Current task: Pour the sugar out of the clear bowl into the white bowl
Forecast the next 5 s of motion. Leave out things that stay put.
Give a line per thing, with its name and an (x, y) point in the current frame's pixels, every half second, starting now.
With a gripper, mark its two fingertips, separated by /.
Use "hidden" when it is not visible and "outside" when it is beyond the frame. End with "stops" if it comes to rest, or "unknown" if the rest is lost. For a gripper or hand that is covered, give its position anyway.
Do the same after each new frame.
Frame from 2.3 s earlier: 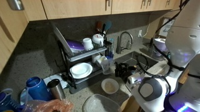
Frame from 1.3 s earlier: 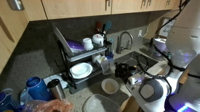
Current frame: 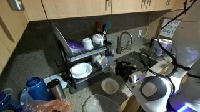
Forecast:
clear plastic bowl: (108, 64) (109, 70) (110, 70) (111, 65) (112, 59) (114, 60) (117, 63) (120, 71) (122, 78) (125, 78) (127, 79)
gripper: (116, 61)/(116, 62) (117, 66)/(116, 66) (116, 67)/(115, 68) (117, 60)/(116, 61) (118, 54)/(118, 55) (118, 56)/(118, 56) (121, 58)/(121, 59) (124, 67)/(124, 67) (126, 74)/(125, 75) (129, 76)/(128, 76) (132, 76)/(132, 77)

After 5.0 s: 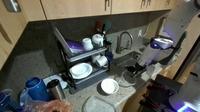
clear plastic bowl: (127, 79) (128, 79) (127, 79) (125, 79) (125, 79) (124, 79) (124, 79) (124, 79) (124, 78) (123, 77) (123, 77)
gripper: (132, 76)/(132, 77) (132, 76)/(131, 76) (131, 75)/(131, 76) (129, 76)/(129, 76) (128, 76)/(128, 76) (128, 76)/(127, 76) (128, 75)/(127, 76) (128, 75)/(127, 76) (127, 74)/(127, 75) (128, 74)/(127, 75) (126, 73)/(126, 73)

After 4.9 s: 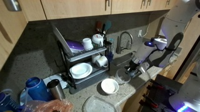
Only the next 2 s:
gripper: (126, 73)/(126, 73) (126, 75)/(126, 75) (127, 74)/(126, 75) (129, 72)/(127, 75) (130, 69)/(127, 74)

